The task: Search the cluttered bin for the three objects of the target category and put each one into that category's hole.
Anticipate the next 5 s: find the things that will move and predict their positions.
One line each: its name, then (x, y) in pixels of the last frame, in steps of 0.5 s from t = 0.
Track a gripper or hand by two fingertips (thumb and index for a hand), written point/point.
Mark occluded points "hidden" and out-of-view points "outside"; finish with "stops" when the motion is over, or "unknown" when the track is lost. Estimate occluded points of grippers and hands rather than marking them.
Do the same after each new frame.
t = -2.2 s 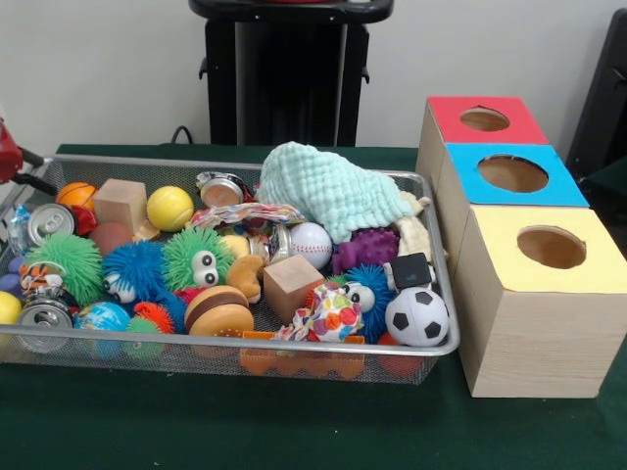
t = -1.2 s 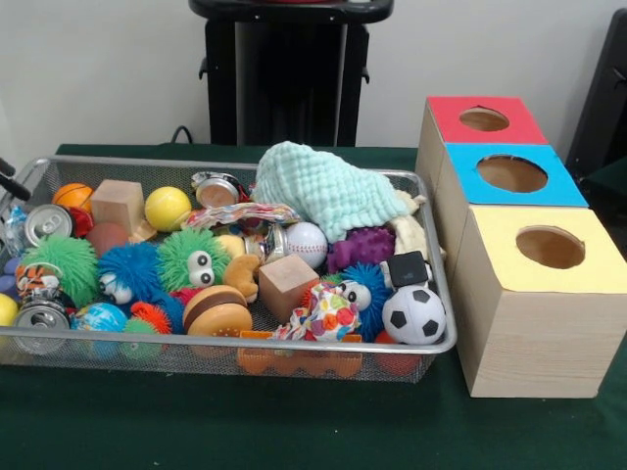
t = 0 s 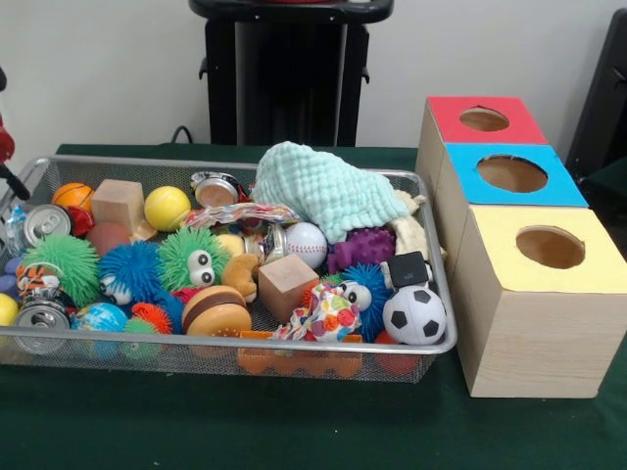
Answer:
crushed black and red can: (44, 319) (46, 319) (46, 319) (46, 319) (46, 319) (48, 319) (63, 316) (82, 324) (83, 322) (51, 306) (52, 316)
blue globe ball: (100, 330) (102, 329) (102, 329) (102, 329) (102, 329) (104, 328) (121, 323) (137, 323) (137, 320) (118, 327) (118, 327)
toy hamburger: (217, 319) (218, 319) (218, 319) (218, 319) (218, 319) (219, 319) (220, 319) (233, 316) stops
gripper: (15, 194)/outside outside outside outside outside outside (21, 325)/(2, 301) (55, 336)/(41, 309) (48, 339)/(37, 311) (5, 283)/(2, 257) outside

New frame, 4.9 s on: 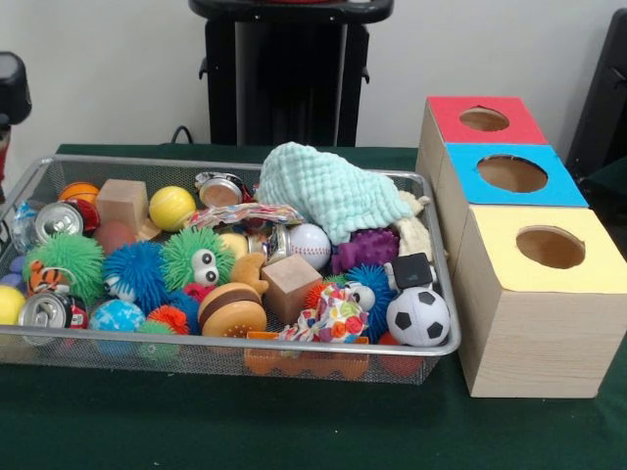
gripper: outside outside outside (12, 212)/(9, 192) (18, 212)/(15, 193) (21, 206)/(18, 187) (9, 193)/(6, 175) (12, 168)/(9, 150) (12, 144)/(9, 126) (25, 160)/(21, 141) (59, 178)/(52, 159)

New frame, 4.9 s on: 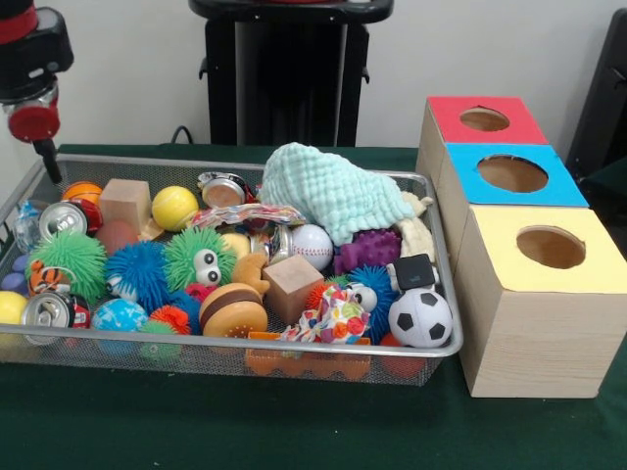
gripper: (52, 175)/(47, 156) (79, 191)/(71, 173) (71, 201)/(64, 182) (50, 202)/(45, 184) (37, 205)/(34, 187) (36, 208)/(33, 190) (33, 211)/(30, 193) (24, 226)/(22, 208) stops

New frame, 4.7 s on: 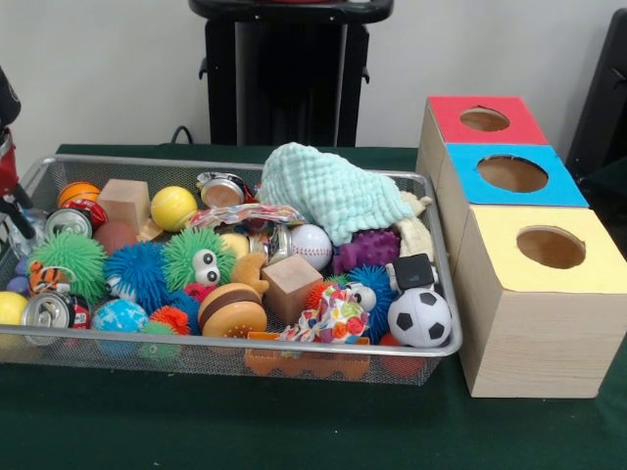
gripper: (26, 231)/(22, 210) (23, 215)/(22, 213) (23, 214)/(23, 214) (23, 213)/(23, 213) (23, 213)/(23, 213) (23, 212)/(23, 212) (22, 211)/(22, 211) (4, 207)/(4, 207) outside outside outside

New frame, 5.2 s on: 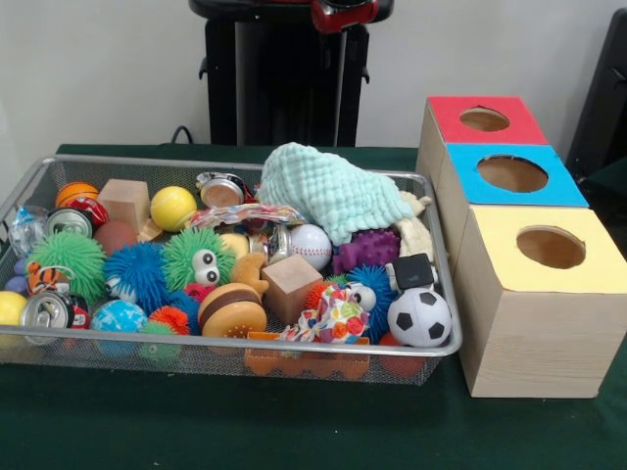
gripper: outside outside outside outside outside outside outside (2, 231)/outside outside (6, 242)/outside (7, 241)/outside

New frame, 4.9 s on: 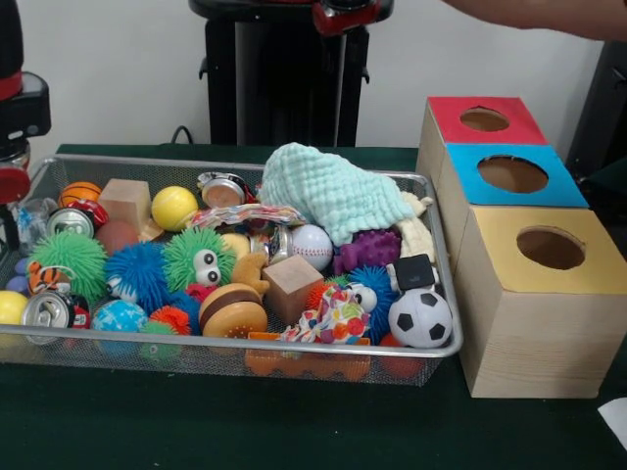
human hand: outside (350, 12)/(343, 3) (401, 4)/(395, 1) outside outside (592, 17)/(575, 20) outside outside outside outside outside
gripper: (6, 242)/outside (6, 240)/outside (7, 231)/outside (7, 222)/outside (6, 221)/outside (18, 212)/(9, 190) (115, 174)/(99, 150) (104, 170)/(89, 145) (52, 188)/(41, 165) (24, 198)/(17, 176) (24, 197)/(16, 176)

